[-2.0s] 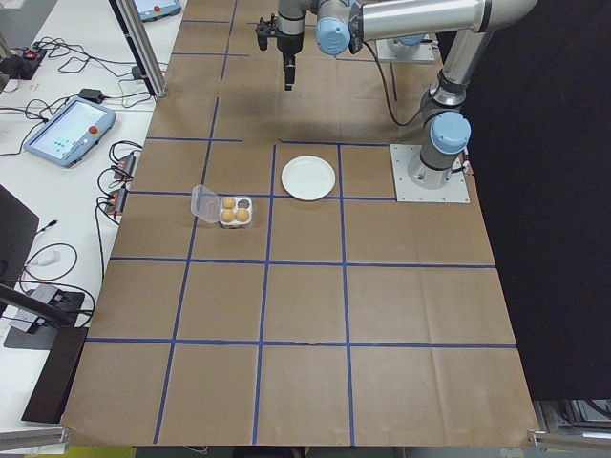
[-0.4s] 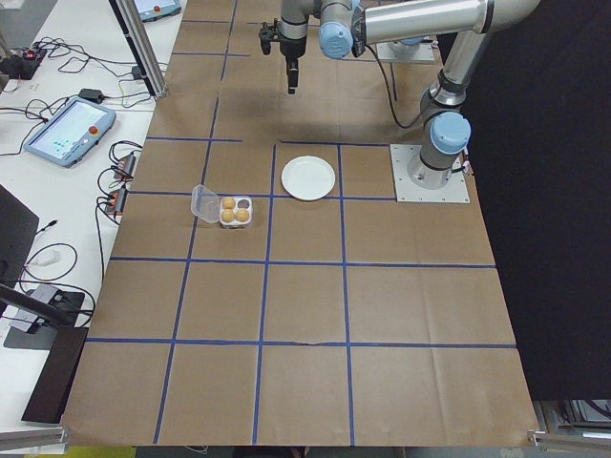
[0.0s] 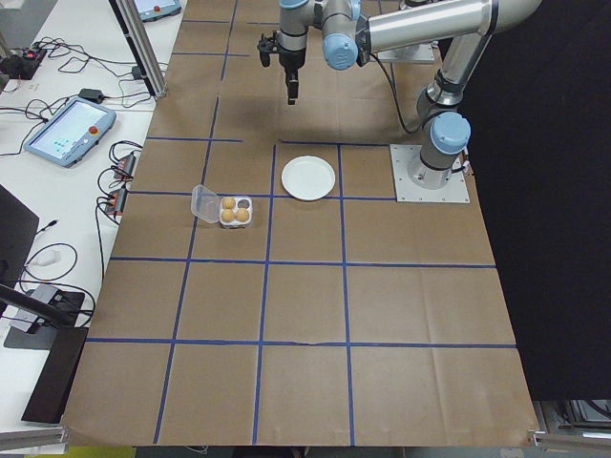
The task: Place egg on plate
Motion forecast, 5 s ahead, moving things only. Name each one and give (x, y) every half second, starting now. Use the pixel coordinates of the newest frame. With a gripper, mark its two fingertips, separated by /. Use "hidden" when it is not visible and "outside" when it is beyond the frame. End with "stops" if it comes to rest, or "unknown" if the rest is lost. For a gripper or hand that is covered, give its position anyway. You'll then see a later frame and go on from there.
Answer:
brown egg: (243, 215) (243, 215) (243, 215) (243, 215) (243, 215) (243, 215) (243, 215) (243, 214) (243, 213) (244, 211) (251, 205)
black two-finger gripper: (291, 104)/(293, 97) (281, 151)/(282, 142) (271, 198)/(271, 186) (262, 228)/(262, 214) (254, 230)/(254, 215) (247, 232)/(246, 217) (245, 230)/(244, 215) (244, 227)/(244, 214) (243, 224)/(243, 212) (244, 220)/(244, 209) (251, 212)/(251, 201)

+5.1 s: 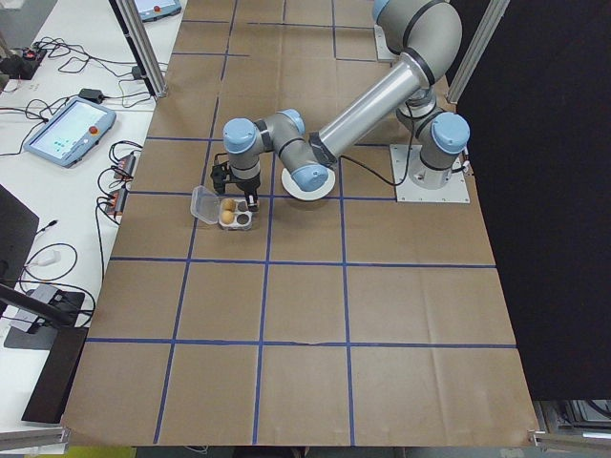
brown egg: (252, 203) (272, 194) (293, 184) hidden hidden hidden hidden hidden hidden hidden hidden
black two-finger gripper: (253, 210)/(253, 199) (275, 198)/(275, 189) (296, 185)/(298, 178) (282, 189)/(285, 183) (250, 200)/(255, 195) (223, 207)/(232, 203) (214, 208)/(232, 203) (212, 212)/(236, 203) (212, 214)/(238, 205) stops

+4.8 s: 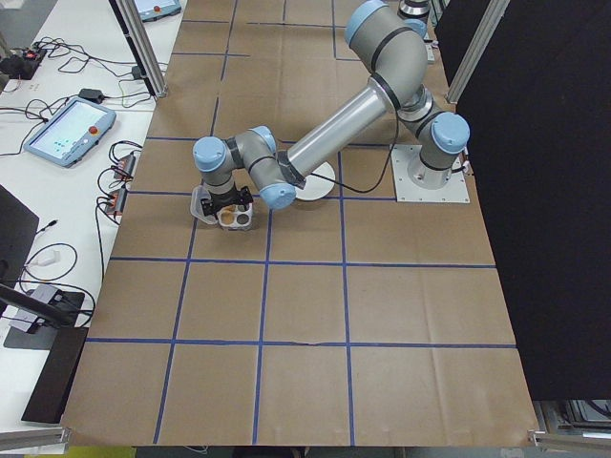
brown egg: (227, 217) (227, 217) (227, 217) (226, 217) (228, 216) (230, 213) (244, 203) (270, 187) (294, 172) (298, 177) (297, 185)
black two-finger gripper: (212, 217)/(240, 207) (213, 218)/(239, 210) (215, 219)/(237, 213) (217, 220)/(236, 215) (220, 218)/(236, 214) (223, 214)/(239, 211) (237, 204)/(253, 201) (262, 190)/(278, 185) (287, 177)/(301, 169) (279, 177)/(291, 169) (265, 180)/(274, 174)

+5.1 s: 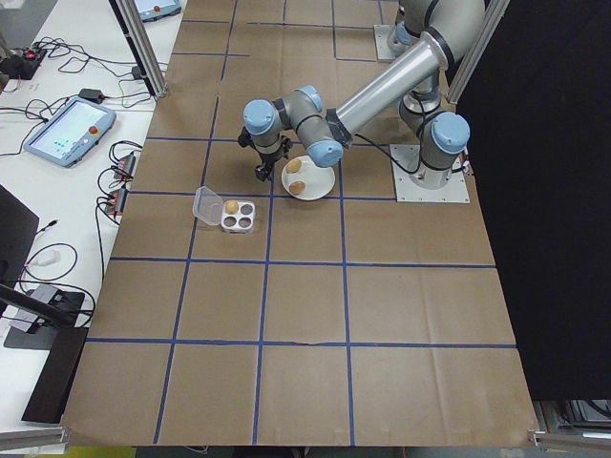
brown egg: (231, 206) (231, 206) hidden hidden hidden (231, 206) (231, 207) (235, 204) (255, 189) (272, 178) (281, 176)
black two-finger gripper: (262, 180)/(270, 175) (241, 204)/(247, 198) (238, 215)/(241, 205) (235, 225)/(236, 211) (232, 226)/(233, 210) (229, 226)/(230, 210) (229, 221)/(230, 207) (235, 213)/(237, 200) (255, 198)/(256, 187) (272, 187)/(274, 176) (282, 185)/(284, 175)

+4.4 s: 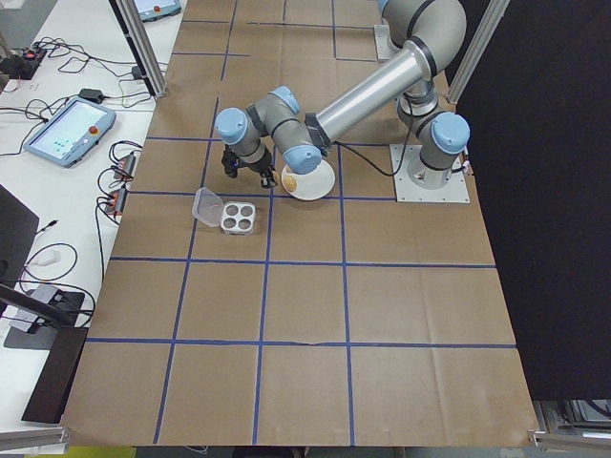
brown egg: (269, 178) (279, 177) (289, 175) (298, 173) (305, 170) (308, 168) (309, 166) (309, 165) stops
black two-finger gripper: (269, 187)/(271, 177) (280, 185)/(282, 176) (290, 183)/(293, 175) (298, 179)/(300, 171) (270, 146)/(270, 138) (259, 118)/(258, 110) (258, 92)/(257, 84) (259, 76)/(259, 68) (268, 84)/(269, 77) stops

